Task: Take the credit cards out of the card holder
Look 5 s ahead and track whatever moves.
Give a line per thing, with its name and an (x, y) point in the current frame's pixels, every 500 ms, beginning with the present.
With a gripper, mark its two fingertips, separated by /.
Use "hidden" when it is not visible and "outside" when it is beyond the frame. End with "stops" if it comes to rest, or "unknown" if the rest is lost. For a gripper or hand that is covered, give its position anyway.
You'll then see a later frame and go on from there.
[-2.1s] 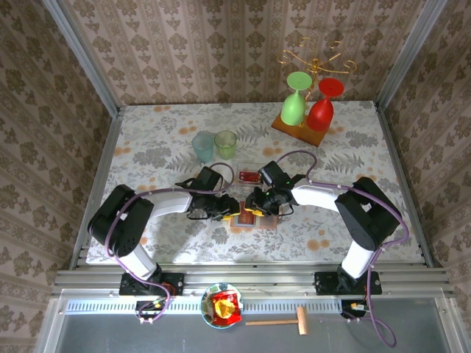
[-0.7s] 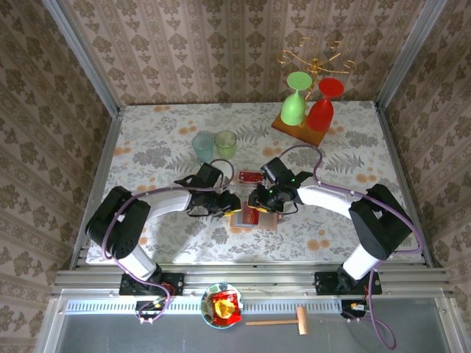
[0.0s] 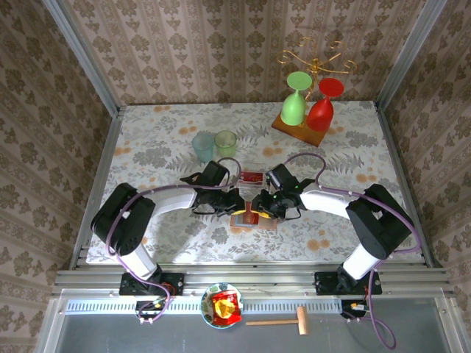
red credit card: (251, 213) (251, 213) (251, 213) (251, 213) (251, 213) (253, 213) (257, 214) (261, 215) (260, 213) (258, 211) (259, 209)
robot's left gripper: (245, 210)/(245, 209) (243, 214)/(243, 214) (242, 215)/(243, 215) (242, 215)/(243, 215) (242, 215)/(242, 215) (242, 215)/(242, 215) (242, 215)/(242, 215) (242, 214)/(243, 214) (242, 214)/(243, 213) (240, 215)/(242, 214) (234, 207)/(237, 205)
robot's right gripper: (253, 210)/(259, 213) (254, 210)/(260, 214) (253, 212)/(260, 215) (252, 211)/(258, 214) (255, 213)/(257, 214) (258, 212)/(259, 212) (264, 213)/(266, 214) (267, 213)/(268, 214) (264, 212)/(266, 213) (261, 209)/(262, 209) (262, 207)/(262, 207)

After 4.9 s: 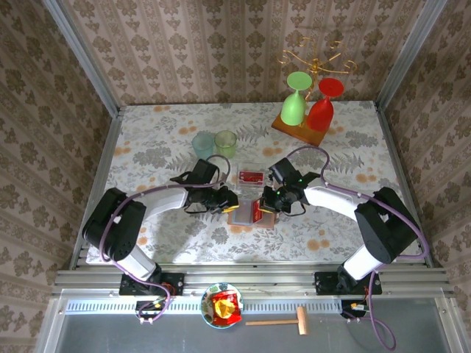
red credit card: (258, 210) (263, 201) (259, 191) (254, 180) (252, 176) stops
robot's left gripper: (235, 207)/(238, 205) (228, 201)/(231, 199) (220, 198)/(224, 195) (213, 192)/(217, 189) (211, 190)/(215, 187) (211, 190)/(215, 187) (211, 191)/(215, 187) (216, 193)/(220, 189) (225, 198)/(229, 195) (230, 203)/(234, 200) (231, 208)/(235, 205)
robot's right gripper: (261, 208)/(262, 208) (266, 200)/(266, 200) (262, 193)/(262, 193) (255, 177)/(255, 177) (254, 169)/(254, 169) (253, 175)/(253, 175) (252, 176)/(252, 172) (252, 173)/(253, 169) (246, 176)/(249, 174) (241, 190)/(244, 191) (244, 198)/(248, 199)

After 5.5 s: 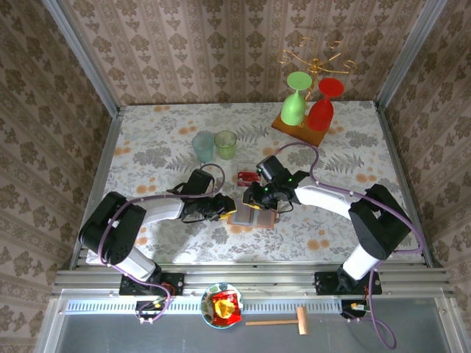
robot's right gripper: (245, 202)/(250, 204) (242, 204)/(249, 207) (239, 209)/(247, 213) (242, 212)/(250, 215) (244, 213)/(253, 216) stops

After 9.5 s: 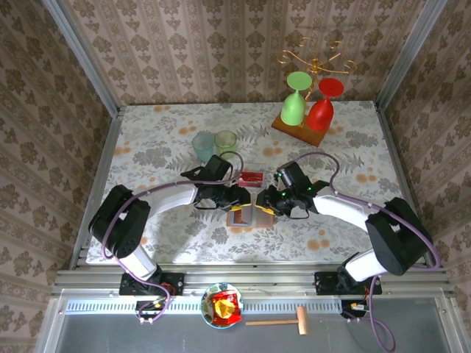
robot's left gripper: (243, 206)/(250, 203) (256, 205)/(263, 203) (260, 203)/(268, 200) (252, 202)/(260, 199) (236, 207)/(243, 204) (233, 211)/(240, 208) (231, 215)/(239, 212) (231, 217)/(238, 213) (231, 217)/(238, 214) (230, 215)/(237, 212) (235, 208)/(239, 206)
robot's right gripper: (257, 204)/(263, 208) (270, 203)/(277, 207) (272, 206)/(280, 210) (261, 208)/(267, 211) (246, 207)/(250, 209) (245, 208)/(249, 210) (245, 209)/(249, 211) (246, 210)/(250, 212) (247, 209)/(252, 211) (248, 210)/(253, 212) (246, 207)/(251, 209)

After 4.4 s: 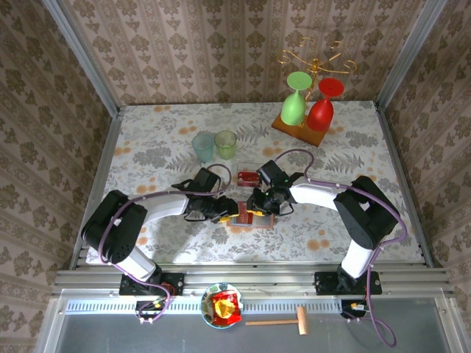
robot's left gripper: (230, 217)/(238, 214) (234, 209)/(238, 207) (235, 211)/(239, 209) (233, 212)/(238, 210) (233, 212)/(238, 210) (233, 212)/(238, 210) (237, 208)/(242, 205) stops

